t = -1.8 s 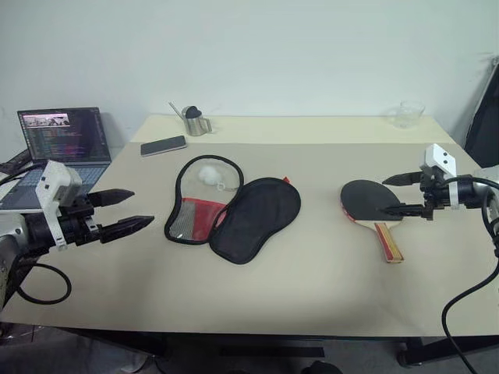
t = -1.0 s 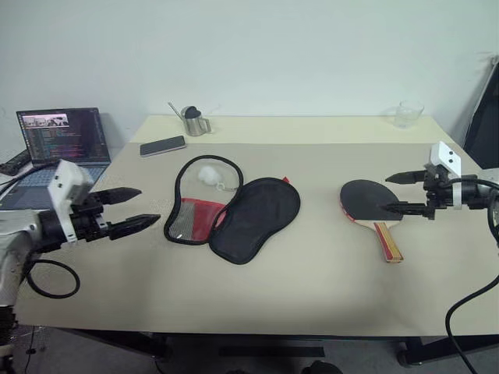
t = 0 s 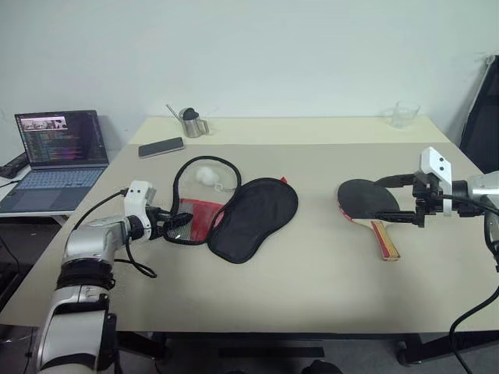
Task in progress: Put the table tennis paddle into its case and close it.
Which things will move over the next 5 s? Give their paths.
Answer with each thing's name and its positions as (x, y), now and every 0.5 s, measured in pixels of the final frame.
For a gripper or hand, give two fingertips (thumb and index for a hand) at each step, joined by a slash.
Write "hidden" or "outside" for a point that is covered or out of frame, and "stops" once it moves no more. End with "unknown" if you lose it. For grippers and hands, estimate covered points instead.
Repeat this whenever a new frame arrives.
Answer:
black and red paddle case: (231, 210) (241, 209) (255, 197) (266, 191) (273, 189) (278, 190) (277, 193) (275, 193) (271, 194) (262, 194) (261, 192)
table tennis paddle: (370, 212) (373, 213) (375, 213) (375, 214) (376, 214) (377, 214) (375, 214) (374, 214) (368, 213) (361, 207) (306, 180)
white plush keychain: (208, 177) (213, 178) (224, 179) (232, 179) (237, 178) (239, 178) (237, 178) (236, 178) (232, 180) (223, 181) (222, 179)
left gripper: (173, 213)/(193, 216) (194, 219)/(202, 218) (212, 215)/(217, 216) (227, 214)/(232, 216) (240, 216)/(246, 217) (246, 212)/(253, 222) (209, 204)/(230, 216) (232, 194)/(247, 217) (239, 190)/(253, 215) (236, 190)/(251, 214) (222, 194)/(240, 217)
right gripper: (374, 183)/(370, 215) (374, 184)/(370, 216) (373, 183)/(368, 216) (372, 185)/(367, 219) (371, 189)/(366, 222) (375, 192)/(369, 225) (395, 199)/(380, 225) (394, 225)/(371, 236) (388, 236)/(366, 237) (373, 225)/(363, 227) (318, 202)/(308, 203)

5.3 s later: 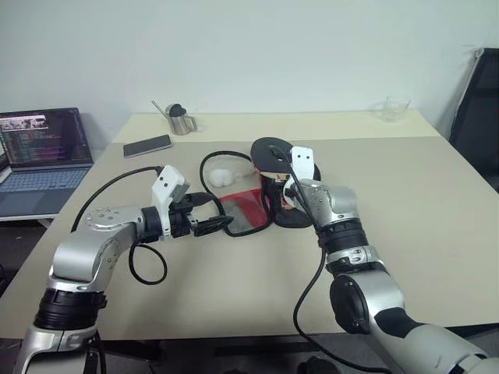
black and red paddle case: (261, 192) (253, 192) (253, 192) (253, 192) (253, 192) (259, 192) (260, 192) (273, 189) (293, 185) (294, 189) (292, 189)
table tennis paddle: (277, 166) (282, 171) (283, 182) (284, 182) (283, 182) (289, 182) (291, 182) (294, 183) (298, 183) (294, 183) (291, 183)
white plush keychain: (221, 178) (213, 179) (213, 179) (214, 179) (214, 179) (221, 179) (223, 179) (227, 179) (232, 178) (227, 178) (225, 179)
left gripper: (214, 196)/(234, 218) (213, 201)/(234, 222) (216, 202)/(236, 223) (213, 198)/(233, 220) (210, 197)/(230, 218) (184, 194)/(207, 205) (191, 197)/(209, 202) (224, 192)/(228, 202) (270, 181)/(264, 202) (288, 183)/(290, 204) (222, 174)/(238, 190)
right gripper: (288, 189)/(278, 191) (291, 193)/(282, 194) (291, 200)/(280, 202) (297, 197)/(276, 199) (301, 186)/(277, 188) (338, 188)/(318, 202) (357, 179)/(345, 205) (367, 175)/(356, 202) (372, 173)/(360, 199) (386, 165)/(369, 186) (330, 197)/(326, 200)

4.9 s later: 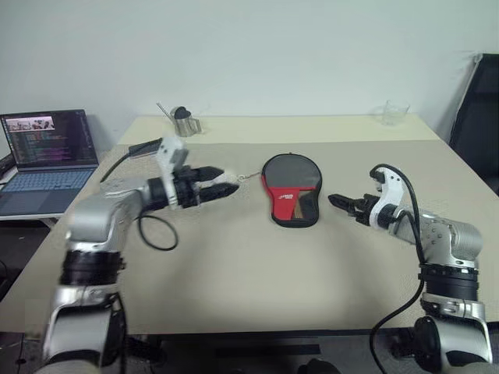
black and red paddle case: (292, 189) (288, 189) (281, 189) (281, 189) (283, 190) (291, 215) (293, 244) (292, 259) (292, 264) (292, 269) (292, 270)
table tennis paddle: (292, 183) (288, 183) (281, 183) (281, 183) (283, 184) (291, 207) (293, 235) (292, 248) (292, 253) (292, 257) (292, 258)
white plush keychain: (225, 178) (222, 179) (217, 181) (217, 181) (217, 181) (229, 179) (238, 188) (243, 195) (244, 198) stops
left gripper: (225, 171)/(239, 186) (209, 189)/(226, 211) (211, 188)/(229, 210) (212, 188)/(231, 210) (214, 188)/(233, 210) (221, 190)/(238, 213) (230, 193)/(245, 217) (231, 188)/(247, 209) (230, 180)/(248, 197) (228, 172)/(249, 186) (242, 189)/(261, 198)
right gripper: (332, 196)/(328, 198) (314, 207)/(313, 212) (286, 206)/(295, 217) (290, 211)/(295, 218) (293, 215)/(297, 219) (307, 247)/(310, 251) (313, 284)/(315, 289) (314, 274)/(311, 282) (312, 234)/(301, 248) (311, 195)/(291, 215) (276, 235)/(264, 244)

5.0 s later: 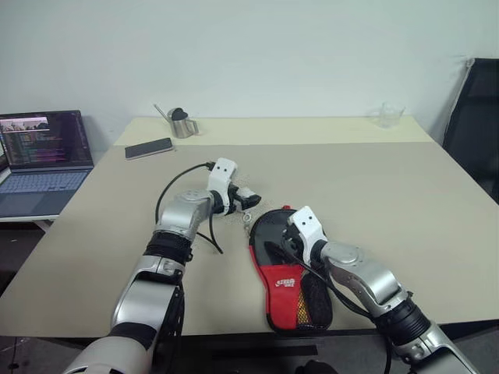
white plush keychain: (245, 199) (242, 202) (249, 199) hidden (282, 178) (295, 185) (301, 193) (303, 198) (298, 200) (303, 201) (299, 200)
white round toy with black dots: hidden hidden hidden (35, 151) (104, 143) (110, 167) (97, 188) (19, 201) hidden hidden hidden
left gripper: (242, 189)/(261, 198) (241, 203)/(255, 210) (251, 204)/(255, 206) (257, 198)/(261, 201) (277, 189)/(281, 192) (288, 193)/(292, 197) (294, 197)/(298, 201) (306, 188)/(301, 206) (288, 185)/(296, 199) (225, 215)/(221, 244) (223, 222)/(221, 251)
right gripper: (276, 235)/(264, 244) (273, 239)/(263, 248) (269, 243)/(259, 251) (267, 254)/(257, 261) (263, 266)/(254, 273) (263, 269)/(254, 276) (264, 270)/(255, 277) (279, 259)/(267, 267) (322, 234)/(309, 265) (347, 223)/(335, 227) (341, 223)/(331, 226)
human hand: outside outside outside (30, 165)/(29, 131) (102, 164)/(112, 123) (103, 188)/(128, 146) (86, 209)/(127, 165) (0, 224)/(73, 175) outside outside outside

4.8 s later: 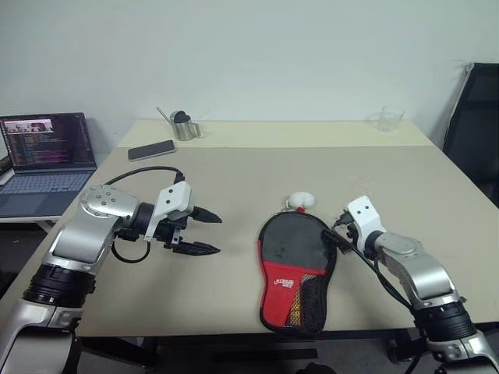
black and red paddle case: (297, 272) (295, 272) (291, 272) (286, 272) (282, 273) (282, 273) (282, 273) (282, 273) (286, 273) (291, 272) (297, 273)
table tennis paddle: (298, 260) (296, 260) (292, 260) (286, 261) (282, 261) (282, 261) (282, 261) (282, 261) (286, 262) (291, 261) (298, 262)
white plush keychain: (300, 200) (297, 200) (296, 200) (296, 202) (294, 203) (294, 203) (292, 201) (292, 197) (320, 195) (357, 215) (373, 257)
left gripper: (222, 221)/(221, 251) (223, 222)/(222, 251) (224, 221)/(224, 250) (240, 212)/(243, 238) (268, 216)/(277, 237) (283, 236)/(292, 248) (287, 246)/(295, 255) (288, 246)/(296, 255) (292, 247)/(300, 255) (297, 247)/(305, 255) (302, 245)/(309, 253)
right gripper: (334, 227)/(324, 231) (352, 217)/(342, 220) (333, 227)/(324, 231) (334, 214)/(320, 223) (334, 186)/(312, 198) (315, 184)/(291, 192) (297, 196)/(277, 201) (291, 199)/(283, 202) (314, 194)/(308, 197) (353, 213)/(346, 218) (372, 256)/(366, 263)

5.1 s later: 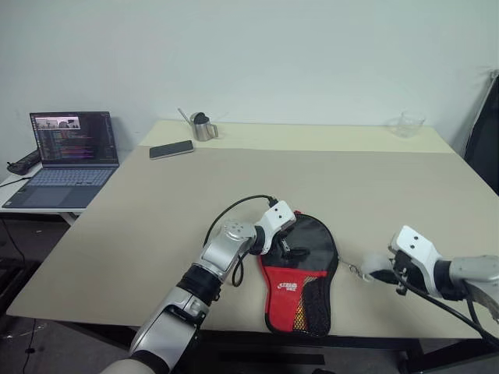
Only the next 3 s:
black and red paddle case: (299, 273) (306, 280) (308, 284) (307, 284) (305, 283) (301, 282) (298, 281)
table tennis paddle: (299, 263) (307, 269) (309, 272) (308, 272) (306, 272) (302, 271) (299, 269)
white plush keychain: (376, 266) (382, 303) (378, 328) (378, 345) (378, 349) (376, 350) (352, 355)
left gripper: (302, 245)/(310, 252) (310, 243)/(317, 251) (311, 243)/(319, 251) (310, 243)/(318, 251) (308, 243)/(316, 250) (303, 242)/(311, 249) (236, 208)/(249, 234)
right gripper: (375, 266)/(369, 273) (380, 296)/(373, 314) (376, 320)/(370, 340) (378, 334)/(374, 359) (379, 336)/(375, 366) (370, 327)/(374, 372) (370, 223)/(368, 256)

